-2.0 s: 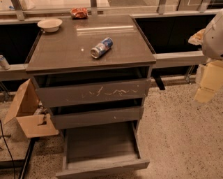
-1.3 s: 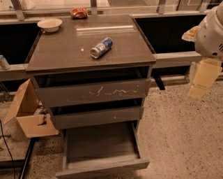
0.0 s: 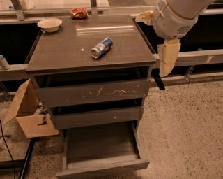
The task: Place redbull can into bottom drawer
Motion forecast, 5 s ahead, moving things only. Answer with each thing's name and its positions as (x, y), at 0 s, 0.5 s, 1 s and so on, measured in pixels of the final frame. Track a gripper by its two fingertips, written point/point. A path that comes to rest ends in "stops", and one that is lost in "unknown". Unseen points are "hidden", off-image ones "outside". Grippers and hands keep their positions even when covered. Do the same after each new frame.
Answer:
robot gripper with yellow fingers: (136, 20)/(162, 76) (126, 17)/(152, 71) (116, 16)/(143, 65) (103, 15)/(133, 59) (90, 18)/(124, 55) (86, 20)/(121, 53) (85, 21)/(120, 52) (81, 24)/(116, 51) (81, 28)/(115, 52) (82, 31)/(115, 53) (83, 33)/(116, 54)

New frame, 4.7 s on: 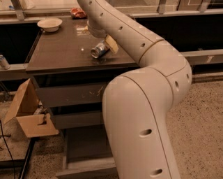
blue and silver Red Bull can: (102, 48) (102, 48) (101, 48) (99, 47) (98, 47) (98, 47) (99, 44) (101, 39) (110, 39) (110, 41) (111, 44)
robot gripper with yellow fingers: (82, 32)/(115, 54) (83, 33)/(116, 55) (86, 36)/(113, 54) (89, 40)/(109, 53) (92, 43)/(105, 51) (92, 43)/(105, 52) (93, 40)/(106, 49) (96, 35)/(108, 46) (106, 34)/(115, 49) (105, 36)/(114, 50) (107, 37)/(115, 54)

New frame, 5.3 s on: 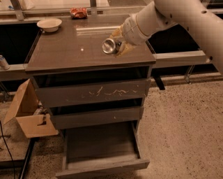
blue and silver Red Bull can: (113, 47) (116, 54) (118, 62) (118, 66) (117, 77) (116, 89) (115, 100) (114, 108) (115, 111) (119, 117) (121, 122)
robot gripper with yellow fingers: (109, 38)/(116, 56) (114, 46)/(118, 65) (117, 55)/(117, 74) (118, 59)/(117, 78) (117, 70)/(116, 89) (116, 82)/(114, 101) (115, 93)/(111, 110) (114, 100)/(111, 117) (115, 104)/(113, 120) (119, 111)/(116, 125) (121, 117)/(118, 130)

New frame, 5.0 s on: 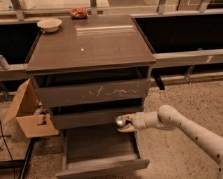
blue and silver Red Bull can: (121, 122) (121, 125) (121, 128) (121, 131) (120, 134) (121, 136) (120, 139) (117, 140) (115, 142) (112, 143) (111, 144)
robot gripper with yellow fingers: (121, 117)/(118, 130) (121, 120)/(118, 132) (121, 123)/(118, 135) (121, 126)/(118, 138) (121, 130)/(117, 141) (121, 132)/(118, 143) (121, 135)/(117, 146) (118, 136)/(114, 148) (115, 138)/(112, 150) (113, 138)/(110, 150) (112, 140)/(110, 152)

